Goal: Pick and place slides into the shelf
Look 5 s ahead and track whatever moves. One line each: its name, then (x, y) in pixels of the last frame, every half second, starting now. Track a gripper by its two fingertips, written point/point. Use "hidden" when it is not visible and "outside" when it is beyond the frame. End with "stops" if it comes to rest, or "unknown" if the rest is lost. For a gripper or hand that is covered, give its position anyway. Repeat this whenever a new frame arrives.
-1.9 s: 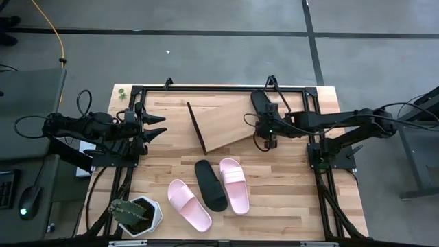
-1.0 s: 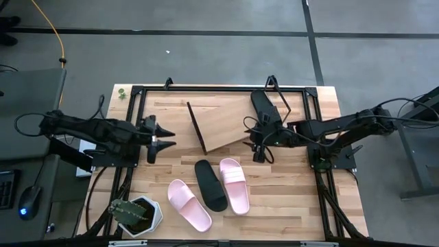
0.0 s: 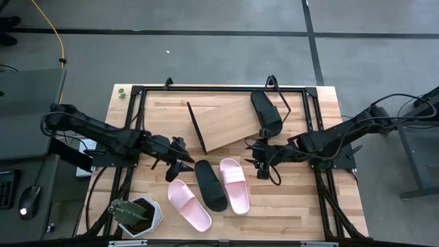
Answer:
robot's left gripper: (195, 163)/(194, 169) (200, 172)/(200, 178) (204, 177)/(203, 183) (205, 181)/(205, 187) (205, 184)/(205, 189) (207, 182)/(206, 188) (212, 188)/(211, 194) (213, 190)/(213, 196) (214, 190)/(213, 196) (213, 194)/(213, 194) (213, 194)/(213, 194)
robot's right gripper: (245, 159)/(245, 150) (244, 164)/(244, 154) stops

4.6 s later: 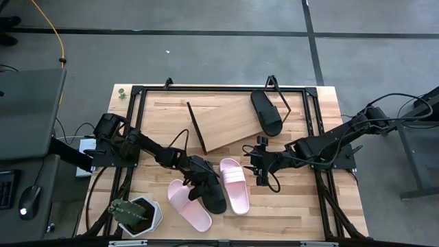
black slide sandal: (211, 187) (212, 187) (212, 187) (211, 185) (210, 179) (209, 177) (207, 174) (206, 171) stops
robot's left gripper: (213, 193)/(213, 194) (214, 194)/(214, 195) (215, 197)/(214, 198) (212, 192)/(212, 193) (210, 187)/(210, 188) (209, 185)/(209, 185) (207, 183)/(207, 184) (205, 179)/(205, 180) stops
robot's right gripper: (244, 167)/(244, 157) (244, 166)/(244, 157) (244, 166)/(244, 157) (244, 167)/(244, 157) (247, 166)/(248, 156) (234, 177)/(233, 169) (225, 188)/(224, 182) (227, 193)/(225, 187) (225, 198)/(223, 191) (221, 193)/(220, 186) (217, 183)/(216, 176)

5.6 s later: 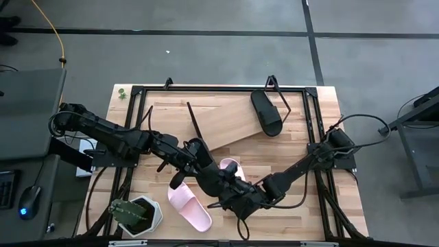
black slide sandal: (204, 168) (204, 169) (204, 170) (204, 170) (205, 169) (205, 169) (209, 170) (215, 167) (225, 156) (237, 146) (238, 140)
robot's left gripper: (206, 177)/(205, 178) (206, 177)/(205, 178) (206, 177)/(205, 178) (205, 174)/(205, 175) (205, 174)/(205, 175) (207, 170)/(204, 177) (206, 167)/(204, 176) (202, 165)/(199, 174) stops
robot's right gripper: (213, 177)/(212, 170) (212, 176)/(211, 170) (211, 173)/(211, 173) (211, 173)/(211, 173) (211, 175)/(211, 175) (212, 175)/(212, 175) (216, 177)/(216, 177) (221, 173)/(221, 173) (235, 160)/(235, 160) (245, 151)/(245, 151) (252, 149)/(252, 149)

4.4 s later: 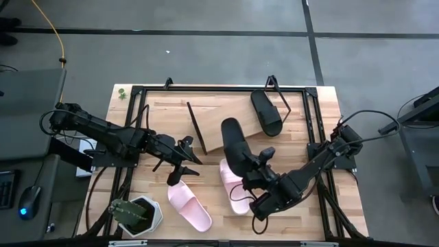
black slide sandal: (237, 147) (238, 141) (238, 135) (227, 116) (225, 92) (231, 97) (240, 109) (243, 116) stops
robot's right gripper: (243, 153)/(243, 153) (251, 150)/(251, 150) (255, 136)/(255, 136) (237, 107)/(237, 107) (232, 86)/(232, 86) (244, 98)/(244, 98) (251, 114)/(251, 114) (251, 117)/(251, 117) (254, 119)/(254, 119) (251, 115)/(251, 115) (251, 116)/(251, 116)

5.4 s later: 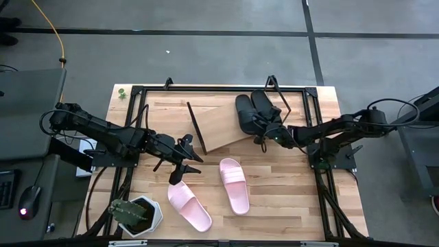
robot's left gripper: (203, 162)/(201, 171) (203, 162)/(201, 171) (203, 162)/(201, 171) (203, 162)/(201, 171) (203, 162)/(201, 171) (203, 164)/(200, 172) (197, 167)/(195, 175) (194, 169)/(192, 177) (191, 175)/(190, 184) (191, 177)/(191, 185) (187, 175)/(188, 183)
robot's right gripper: (255, 117)/(255, 117) (260, 118)/(261, 118) (259, 124)/(261, 118) (259, 129)/(263, 120) (252, 135)/(256, 125) (249, 149)/(252, 140) (249, 154)/(251, 145) (249, 157)/(252, 148) (249, 168)/(249, 158) (250, 174)/(249, 163) (252, 178)/(250, 167)

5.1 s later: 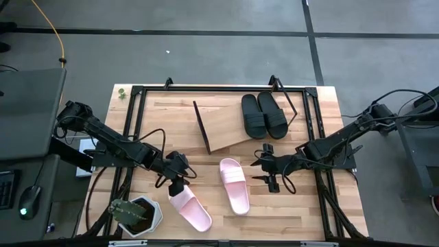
robot's left gripper: (188, 176)/(189, 183) (189, 176)/(190, 184) (198, 174)/(198, 182) (198, 174)/(198, 182) (197, 175)/(198, 183) (200, 175)/(199, 184) (203, 175)/(203, 184) (207, 172)/(205, 181) (207, 162)/(207, 171) stops
robot's right gripper: (252, 178)/(250, 166) (252, 178)/(250, 166) (251, 177)/(250, 166) (245, 179)/(243, 169) (236, 181)/(235, 172) (237, 186)/(237, 176) (239, 192)/(239, 183) (237, 184)/(237, 176) (237, 176)/(237, 167) (236, 175)/(236, 169) (236, 174)/(236, 173)

